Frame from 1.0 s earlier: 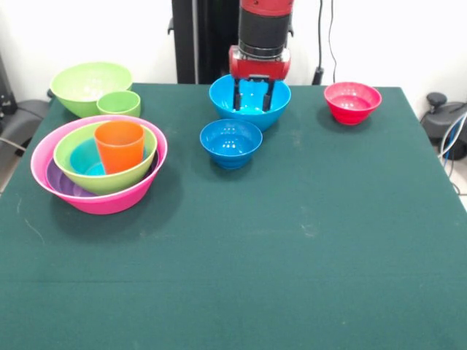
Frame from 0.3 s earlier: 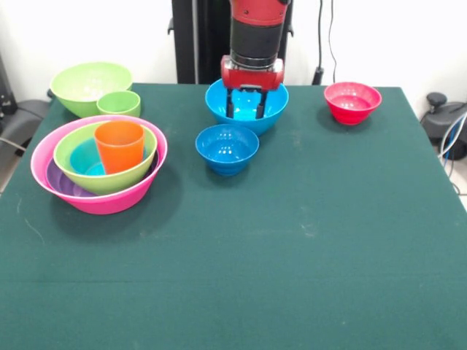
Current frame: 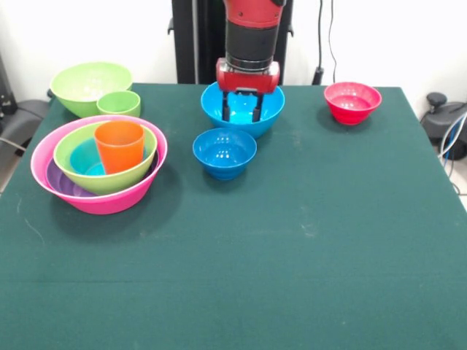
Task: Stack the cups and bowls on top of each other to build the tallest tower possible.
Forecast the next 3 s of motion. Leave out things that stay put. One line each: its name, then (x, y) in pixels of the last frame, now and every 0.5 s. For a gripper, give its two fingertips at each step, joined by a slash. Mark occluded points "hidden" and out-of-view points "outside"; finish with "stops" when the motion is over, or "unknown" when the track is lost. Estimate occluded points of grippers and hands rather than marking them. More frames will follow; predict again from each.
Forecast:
large light blue bowl: (243, 109) (234, 121) stops
small dark blue bowl: (225, 154) (217, 170) stops
gripper: (253, 124)/(230, 122) (246, 137)/(223, 135) (247, 133)/(224, 131) (243, 112)/(218, 109) (242, 103)/(217, 100) (256, 108)/(230, 105) (269, 115)/(244, 113)

